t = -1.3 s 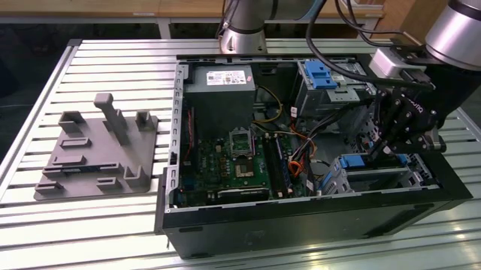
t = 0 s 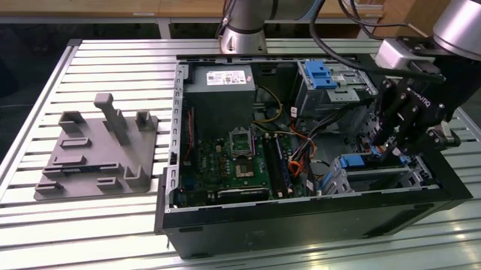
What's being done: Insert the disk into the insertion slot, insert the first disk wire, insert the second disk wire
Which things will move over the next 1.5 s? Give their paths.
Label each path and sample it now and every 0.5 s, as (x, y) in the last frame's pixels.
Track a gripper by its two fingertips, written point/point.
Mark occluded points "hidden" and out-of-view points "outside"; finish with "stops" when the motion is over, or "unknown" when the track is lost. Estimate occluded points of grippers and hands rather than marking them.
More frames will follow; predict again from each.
gripper: (376, 146)/(386, 160) (383, 137)/(393, 152) (390, 131)/(397, 140) (395, 132)/(396, 133)

